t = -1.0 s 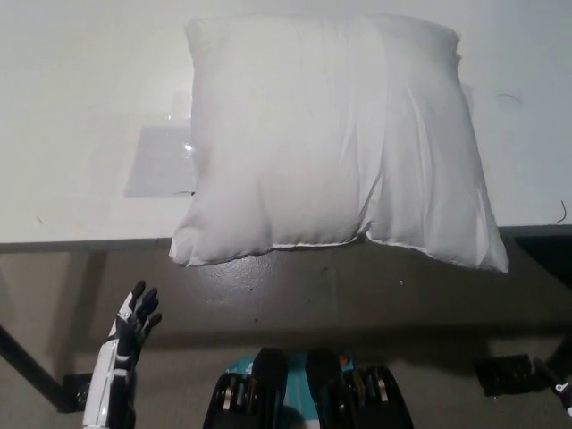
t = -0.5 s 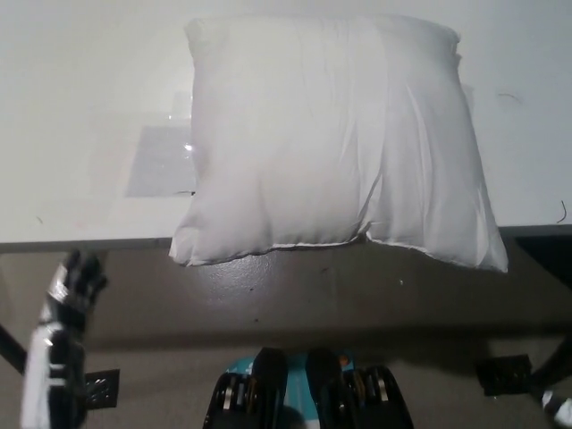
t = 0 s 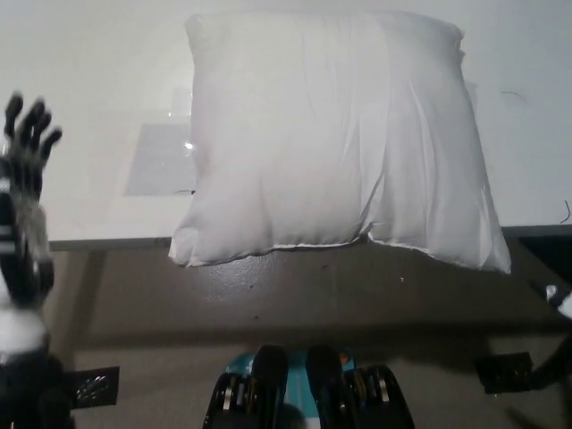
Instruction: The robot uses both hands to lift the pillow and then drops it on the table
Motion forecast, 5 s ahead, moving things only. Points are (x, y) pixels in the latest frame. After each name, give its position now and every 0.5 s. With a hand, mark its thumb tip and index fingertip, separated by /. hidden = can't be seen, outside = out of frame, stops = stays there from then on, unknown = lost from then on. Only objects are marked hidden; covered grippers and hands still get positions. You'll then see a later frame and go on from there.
white pillow: (333, 138) (333, 138) (333, 138) (333, 138) (335, 137) (341, 136) (348, 136) (354, 138) (354, 138) (343, 137) (340, 132)
left robot hand: (3, 161)/(17, 95) (47, 62)/(65, 20) (120, 67)/(117, 51) (179, 100)/(155, 88) (215, 95)/(186, 82) (230, 94)/(207, 87) (223, 107)/(215, 107) (236, 122)/(231, 120) (242, 127)/(238, 124) (236, 126)/(233, 125) (234, 113)/(233, 116)
right robot hand: (531, 283)/(570, 241) (502, 163)/(570, 97) (483, 97)/(561, 17) (471, 127)/(537, 39) (455, 138)/(516, 67) (447, 147)/(500, 105) (459, 138)/(499, 121) (466, 133)/(492, 122) (464, 142)/(485, 128) (447, 174)/(462, 123) (445, 174)/(461, 122)

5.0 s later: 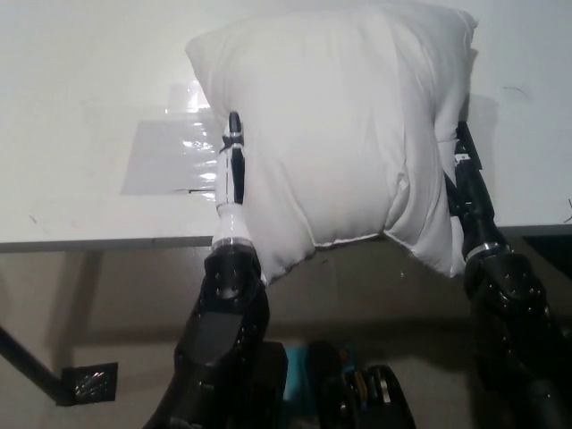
white pillow: (340, 132) (349, 64) (352, 13) (349, 2) (338, 9) (316, 54) (294, 123) (289, 137) (295, 140) (301, 145) (301, 145)
left robot hand: (234, 113)/(233, 116) (233, 22)/(230, 29) outside outside outside (189, 18)/(183, 34) (184, 102)/(179, 108) (179, 120)/(174, 125) (154, 137)/(154, 124) (83, 180)/(89, 137) (25, 234)/(33, 179)
right robot hand: (445, 174)/(461, 122) (467, 114)/(481, 68) outside outside outside (426, 80)/(447, 34) (394, 139)/(415, 109) (389, 151)/(413, 133) (417, 161)/(448, 138) (490, 193)/(518, 156) (548, 205)/(570, 174)

